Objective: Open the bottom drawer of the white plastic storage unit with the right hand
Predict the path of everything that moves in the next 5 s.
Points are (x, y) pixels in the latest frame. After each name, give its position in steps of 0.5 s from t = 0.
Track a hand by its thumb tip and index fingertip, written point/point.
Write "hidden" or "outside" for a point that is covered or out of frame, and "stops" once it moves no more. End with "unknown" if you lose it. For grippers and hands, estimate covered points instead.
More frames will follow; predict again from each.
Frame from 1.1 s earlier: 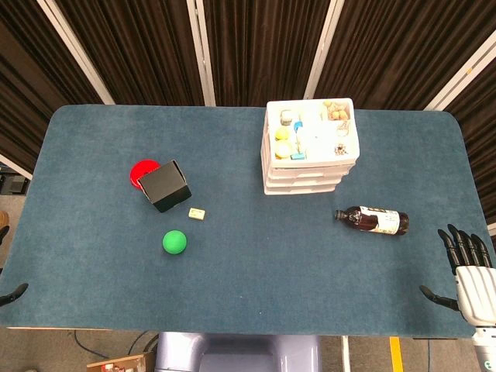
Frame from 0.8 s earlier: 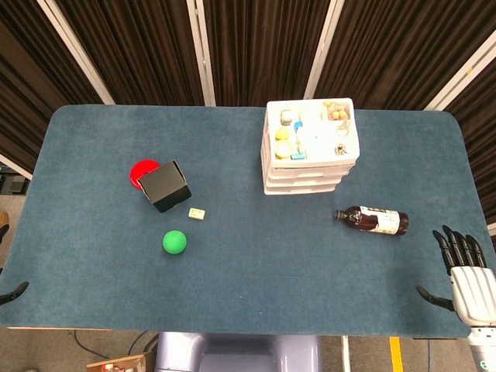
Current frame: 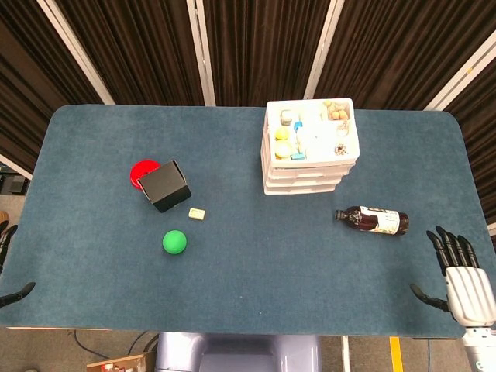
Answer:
right robot hand: (411, 285)/(427, 231) (370, 267)/(371, 208) (308, 249)/(305, 208) (295, 226)/(298, 192) (296, 215)/(300, 183) (293, 209)/(293, 180) (290, 210)/(289, 182) (286, 219)/(285, 191) (286, 229)/(289, 195) (294, 234)/(294, 194) (306, 229)/(303, 191)

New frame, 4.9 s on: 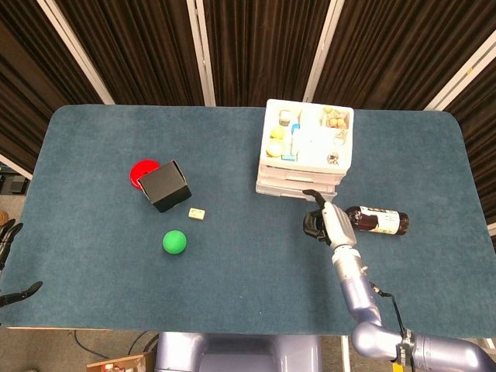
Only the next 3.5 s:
translucent plastic drawer: (296, 188) (296, 188) (296, 188) (295, 193) (295, 199) stops
right robot hand: (305, 231)/(303, 191) (307, 223)/(305, 187) (305, 217)/(301, 191) (305, 225)/(300, 200) (306, 234)/(300, 211) (308, 242)/(313, 195) (336, 251)/(348, 201) (398, 288)/(414, 231)

